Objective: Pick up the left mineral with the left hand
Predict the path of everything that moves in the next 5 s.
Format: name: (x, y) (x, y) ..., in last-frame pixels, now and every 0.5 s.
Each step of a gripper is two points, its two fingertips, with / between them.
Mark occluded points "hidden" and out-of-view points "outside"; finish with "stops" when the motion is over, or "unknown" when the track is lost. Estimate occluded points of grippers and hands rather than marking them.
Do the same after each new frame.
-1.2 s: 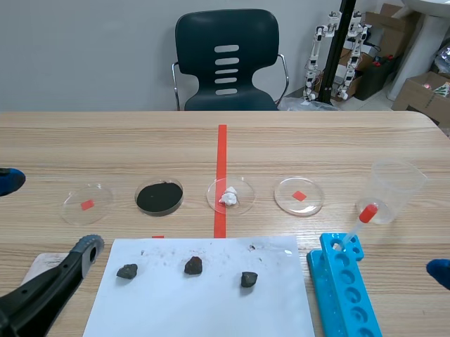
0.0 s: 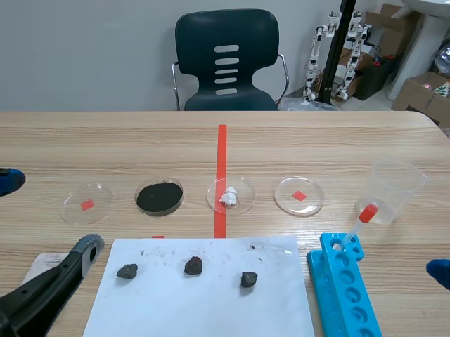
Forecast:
left gripper: (23, 178)/(97, 241) (23, 178)/(97, 241) (36, 202)/(112, 249) (50, 226)/(128, 258) (62, 239)/(136, 261) (74, 244)/(140, 262) (86, 249)/(145, 262) (101, 267)/(140, 272) (109, 267)/(133, 272) (112, 267)/(127, 272) (111, 240)/(128, 244)

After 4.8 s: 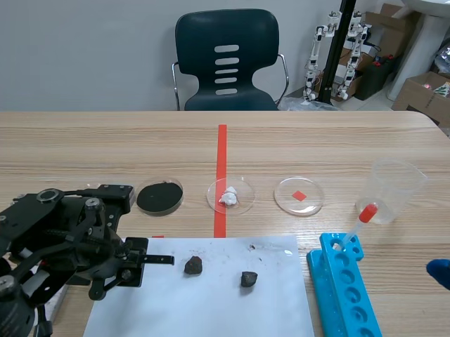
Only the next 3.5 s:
dark gray mineral: hidden hidden (90, 180) (58, 200) (58, 220) (64, 223) stops
left gripper: (112, 267)/(127, 271) (110, 199)/(128, 204) (79, 177)/(103, 180) (44, 192)/(74, 200) (46, 210)/(75, 221) (52, 212)/(81, 224) stops

